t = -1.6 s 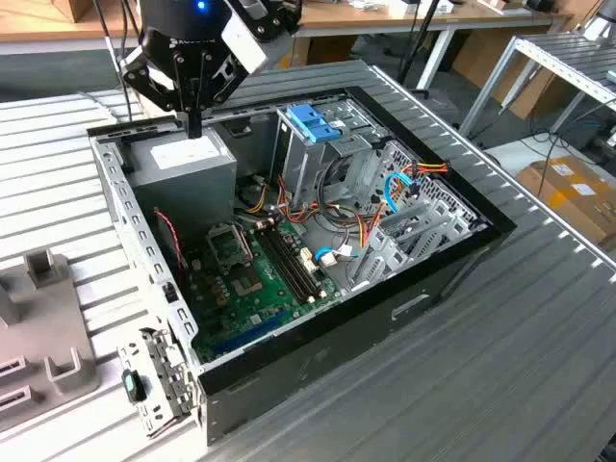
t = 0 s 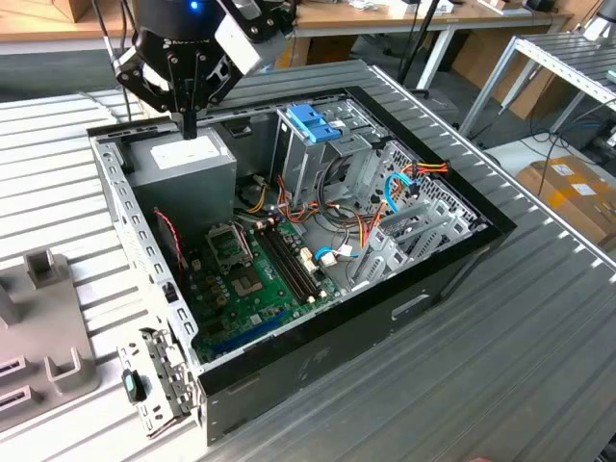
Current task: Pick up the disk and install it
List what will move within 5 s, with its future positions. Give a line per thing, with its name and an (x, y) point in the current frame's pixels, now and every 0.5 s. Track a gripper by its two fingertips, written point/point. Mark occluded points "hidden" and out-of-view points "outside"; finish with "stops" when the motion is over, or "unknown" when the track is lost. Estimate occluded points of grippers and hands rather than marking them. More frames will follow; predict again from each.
gripper: (194, 138)/(194, 139) (188, 140)/(187, 140) (185, 140)/(185, 140) (185, 141)/(184, 141) (184, 141)/(183, 141) (180, 141)/(180, 142) (177, 142)/(177, 142) (177, 142)/(176, 142) (175, 143)/(175, 143) (172, 143)/(172, 143) (170, 144)/(170, 144)

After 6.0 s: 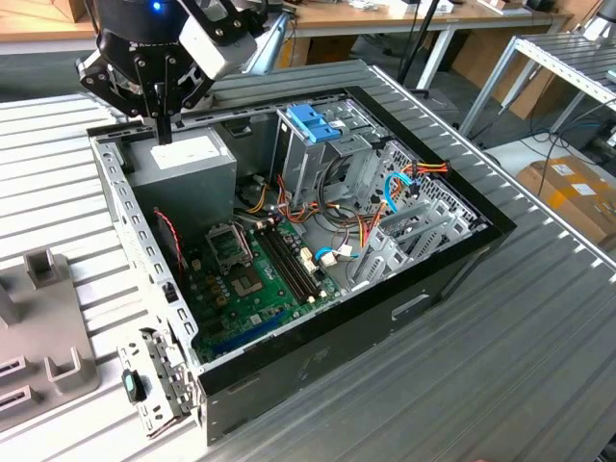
gripper: (168, 144)/(167, 144) (162, 145)/(162, 145) (158, 146)/(157, 146) (154, 147)/(154, 147) (150, 148)/(149, 148) (145, 149)/(144, 149) (141, 150)/(140, 150) (138, 151)/(138, 151) (136, 151)/(136, 151) (133, 152)/(133, 152) (130, 152)/(130, 152)

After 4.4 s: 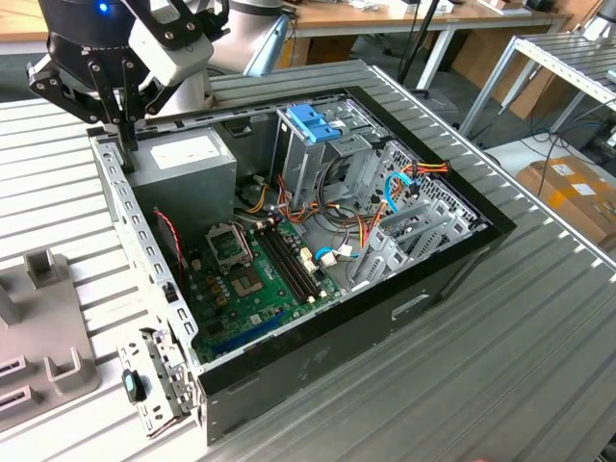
gripper: (134, 151)/(133, 152) (131, 152)/(130, 152) (129, 152)/(129, 153) (128, 153)/(128, 153) (128, 153)/(127, 153) (127, 153)/(126, 153) (125, 153)/(125, 153) (125, 154)/(124, 154) (120, 155)/(120, 155) (113, 156)/(112, 156) (103, 159)/(102, 159)

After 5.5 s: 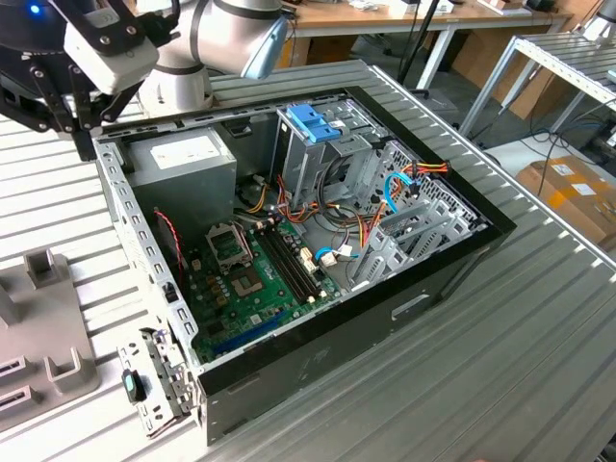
gripper: (94, 161)/(93, 161) (85, 163)/(85, 163) (79, 164)/(79, 164) (70, 166)/(70, 166) (63, 168)/(62, 168) (61, 168)/(61, 168) (61, 168)/(60, 168) (57, 169)/(56, 169) (49, 171)/(48, 171) (38, 173)/(37, 173) (29, 175)/(28, 175)

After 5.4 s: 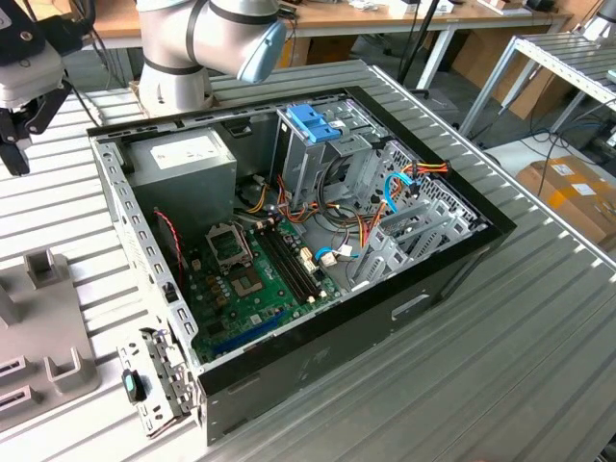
gripper: (26, 176)/(25, 176) (24, 172)/(23, 172) (21, 168)/(21, 169) (19, 165)/(18, 165) (19, 165)/(18, 165) (12, 166)/(12, 166) (0, 169)/outside outside outside outside outside

